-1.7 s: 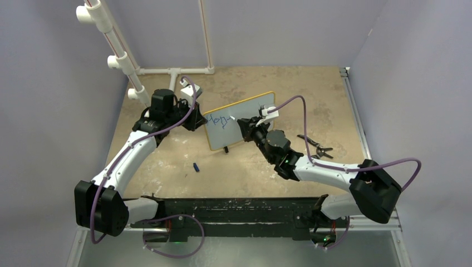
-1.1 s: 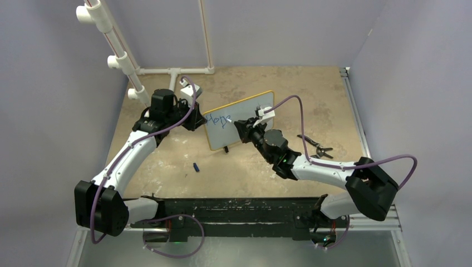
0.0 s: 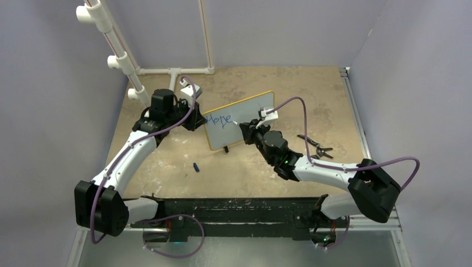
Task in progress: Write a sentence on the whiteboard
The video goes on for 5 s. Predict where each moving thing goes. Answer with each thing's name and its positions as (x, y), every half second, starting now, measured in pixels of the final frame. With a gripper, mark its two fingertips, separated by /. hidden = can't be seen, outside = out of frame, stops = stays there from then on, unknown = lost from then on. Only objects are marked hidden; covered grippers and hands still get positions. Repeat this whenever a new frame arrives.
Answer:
white marker pen: (241, 125) (245, 120) (248, 119) (247, 120) (246, 121) (246, 119) (248, 116) (247, 116) (246, 116) (248, 116) (249, 120)
robot's right gripper: (242, 123)/(242, 123) (246, 117)/(247, 117) (248, 117)/(249, 117) (247, 115)/(248, 115) (247, 115)/(247, 114) (246, 118)/(247, 118) (248, 113)/(249, 113) (248, 114)/(249, 113) (247, 114)/(248, 114) (249, 113)/(250, 113) (250, 118)/(251, 118)

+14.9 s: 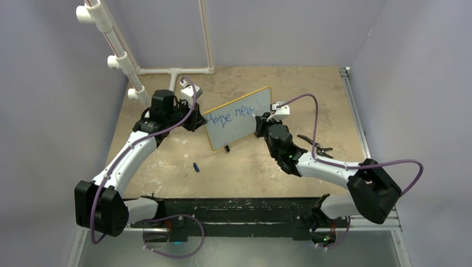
white marker pen: (257, 118) (260, 118) (259, 116) (259, 115) (257, 115) (257, 113) (258, 112) (259, 113) (264, 113) (275, 113) (282, 114)
robot's left gripper: (205, 120)/(206, 120) (205, 120)/(206, 120) (205, 120)/(206, 120) (205, 120)/(206, 120) (205, 120)/(206, 120) (205, 120)/(206, 120) (205, 120)/(206, 120) (205, 120)/(206, 120) (199, 116)/(209, 123) (206, 89)/(221, 100) (235, 91)/(247, 101)
robot's right gripper: (258, 116)/(259, 116) (260, 116)/(261, 116) (263, 111)/(264, 111) (260, 113)/(261, 113) (258, 112)/(259, 112) (258, 111)/(259, 111) (260, 110)/(260, 110) (260, 110)/(261, 110) (266, 108)/(267, 108) (277, 110)/(278, 110) (284, 112)/(285, 112)

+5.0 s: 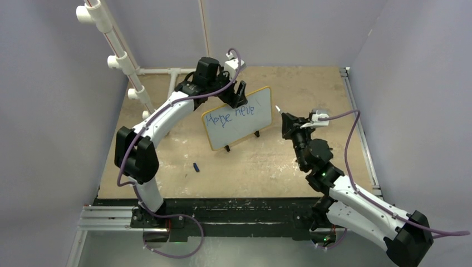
white marker pen: (282, 114) (283, 117) (276, 119) (267, 120) (260, 119) (260, 118) (260, 120) (260, 122) (261, 119) stops
robot's left gripper: (236, 92)/(247, 101) (246, 103)/(247, 104) (245, 109)/(245, 110) stops
robot's right gripper: (284, 112)/(285, 112) (286, 115)/(287, 115) (280, 118)/(281, 117) (264, 120)/(265, 119) (261, 116)/(261, 116) (261, 115)/(262, 115) (261, 118)/(261, 117) (261, 119)/(262, 119) (262, 116)/(263, 116) stops

